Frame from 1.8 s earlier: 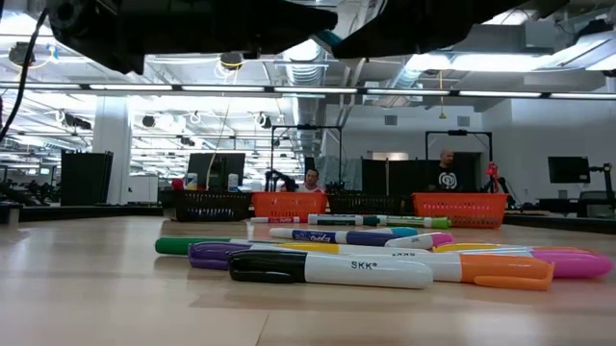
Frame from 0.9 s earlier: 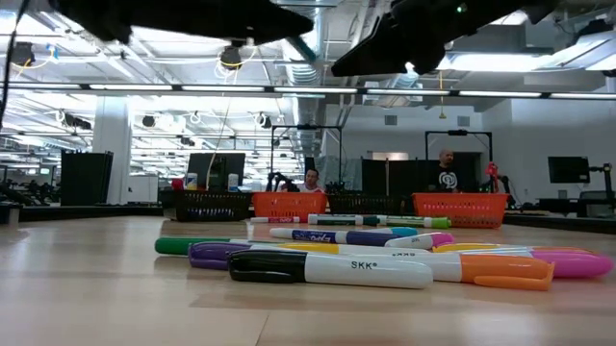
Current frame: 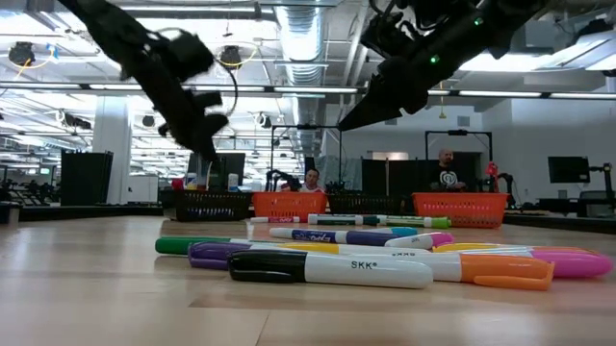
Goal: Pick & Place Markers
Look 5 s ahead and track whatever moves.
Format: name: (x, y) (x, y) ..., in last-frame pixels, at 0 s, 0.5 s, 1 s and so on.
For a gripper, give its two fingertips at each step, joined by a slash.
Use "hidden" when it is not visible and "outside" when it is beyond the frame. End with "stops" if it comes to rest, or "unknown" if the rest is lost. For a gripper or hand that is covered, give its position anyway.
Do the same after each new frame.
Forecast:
teal marker: (203, 167) (203, 190) (203, 197) (204, 204) stops
robot's left gripper: (212, 164)/(214, 164) (217, 174)/(221, 176) (222, 162)/(231, 165) (225, 130)/(235, 134) (196, 142)/(202, 143) (157, 187)/(161, 189) (167, 183)/(168, 183) (176, 180)/(177, 181) (181, 183)/(182, 183) (199, 177)/(200, 177) (202, 153)/(202, 153)
robot's right gripper: (340, 130)/(342, 127) (341, 131)/(343, 128) (341, 131)/(343, 128) (347, 140)/(348, 136) stops

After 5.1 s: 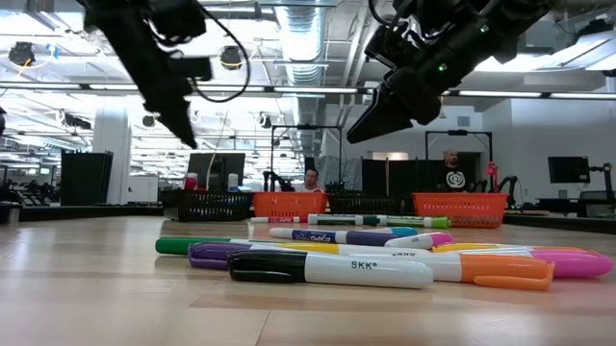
red marker: (194, 195) (194, 195) (205, 195) (207, 195) (208, 195) (214, 205) stops
robot's left gripper: (192, 148)/(192, 149) (174, 188)/(174, 188) (199, 183)/(199, 183) (218, 170)/(218, 170) (199, 183)/(199, 183) (217, 197)/(217, 197) (248, 150)/(249, 151) (249, 149)/(249, 148) (253, 144)/(253, 140) (255, 137)/(255, 133) (256, 135)/(256, 130)
robot's right gripper: (349, 142)/(348, 138) (349, 143)/(349, 138) (350, 143)/(349, 139) (350, 143)/(349, 139) (350, 143)/(349, 139) (350, 143)/(349, 139) (350, 142)/(350, 139) (371, 158)/(364, 152) (356, 159)/(358, 156) (348, 201)/(350, 196) (341, 219)/(345, 211)

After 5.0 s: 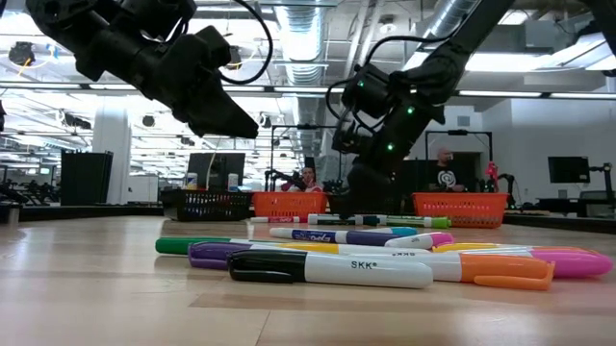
dark green Expo marker: (343, 220) (343, 220) (340, 220) (329, 216) (316, 207) (315, 179) (314, 151) (313, 140) (292, 153) (283, 199) (290, 222)
robot's left gripper: (256, 135)/(256, 130) (257, 134)/(257, 129) (257, 134)/(257, 129) (257, 134)/(257, 129) (255, 167)/(256, 167) (267, 177)/(267, 179) (266, 180)/(267, 182) stops
robot's right gripper: (341, 219)/(345, 211) (349, 224)/(352, 215) (353, 226)/(353, 220) (355, 228)/(355, 226) (342, 211)/(341, 209) (326, 188)/(325, 187) (309, 169)/(308, 168) (309, 168)/(308, 167) (318, 169)/(315, 163) (338, 95)/(337, 91) (365, 115)/(363, 112)

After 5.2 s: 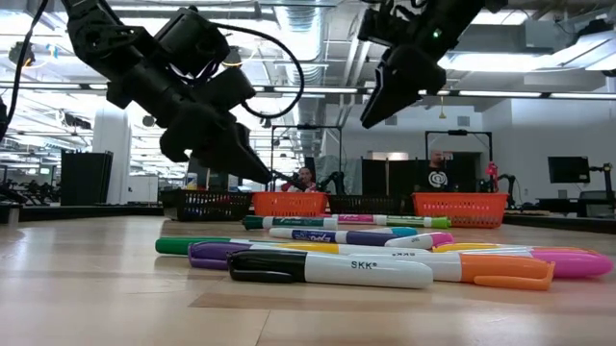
dark green Expo marker: (290, 222) (290, 222) (290, 222) (275, 200) (237, 162) (205, 176) (207, 204) stops
lime green Expo marker: (413, 221) (413, 221) (413, 221) (413, 221) (413, 221) (413, 221) (413, 221) (413, 221) (413, 221) (414, 221) (400, 214)
robot's left gripper: (270, 180)/(267, 182) (280, 200)/(278, 204) (276, 235)/(274, 239) (267, 210)/(267, 213) (220, 155)/(222, 159) (189, 174)/(192, 179) (192, 175)/(198, 181) (216, 166)/(221, 170) (225, 162)/(230, 165) (228, 161)/(232, 164) (232, 161)/(236, 163)
robot's right gripper: (364, 127)/(362, 123) (359, 125)/(358, 121) (358, 125)/(357, 121) (359, 125)/(357, 122) (360, 126)/(358, 122) (364, 129)/(362, 125) (363, 153)/(363, 149) (388, 207)/(392, 201) (396, 211)/(400, 205) (403, 236)/(406, 228) (400, 234)/(400, 232)

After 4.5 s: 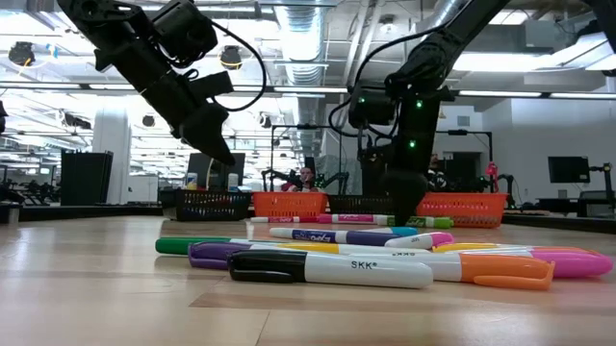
lime green Expo marker: (414, 221) (400, 214) (387, 208) (339, 167) (300, 124) (283, 103) (277, 97) (274, 96) (273, 100) (268, 115) (253, 137)
robot's left gripper: (228, 161)/(232, 164) (232, 161)/(236, 163) (242, 157)/(244, 157) (260, 134)/(258, 135) (261, 118)/(259, 117) (264, 93)/(259, 88) (266, 76)/(262, 71) (266, 72)/(263, 69) (265, 75)/(263, 72) (266, 93)/(265, 92) (251, 129)/(253, 131)
robot's right gripper: (403, 236)/(406, 228) (400, 234)/(400, 232) (369, 211)/(368, 210) (327, 172)/(327, 172) (275, 107)/(276, 108) (268, 99)/(269, 100) (260, 88)/(261, 89) (258, 85)/(259, 86) (261, 88)/(264, 89) (287, 93)/(291, 94) (337, 88)/(340, 93)

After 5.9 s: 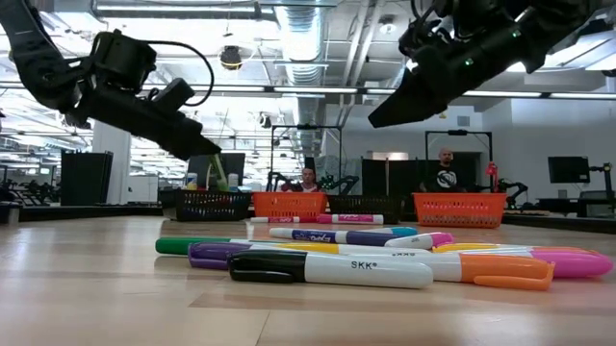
lime green Expo marker: (218, 167) (216, 182) (214, 197) stops
robot's left gripper: (217, 149)/(220, 151) (212, 150)/(220, 152) (205, 148)/(213, 145) (219, 152)/(224, 149) (238, 162)/(239, 162) (249, 172)/(250, 172) (250, 171)/(252, 170) stops
robot's right gripper: (368, 122)/(371, 127) (364, 100)/(363, 107) (366, 98)/(364, 104) (375, 129)/(375, 131) (374, 195)/(371, 189) (349, 197)/(351, 188) (338, 202)/(338, 195) (340, 204)/(340, 198) (345, 218)/(344, 210) (350, 219)/(349, 213) (354, 237)/(352, 230)

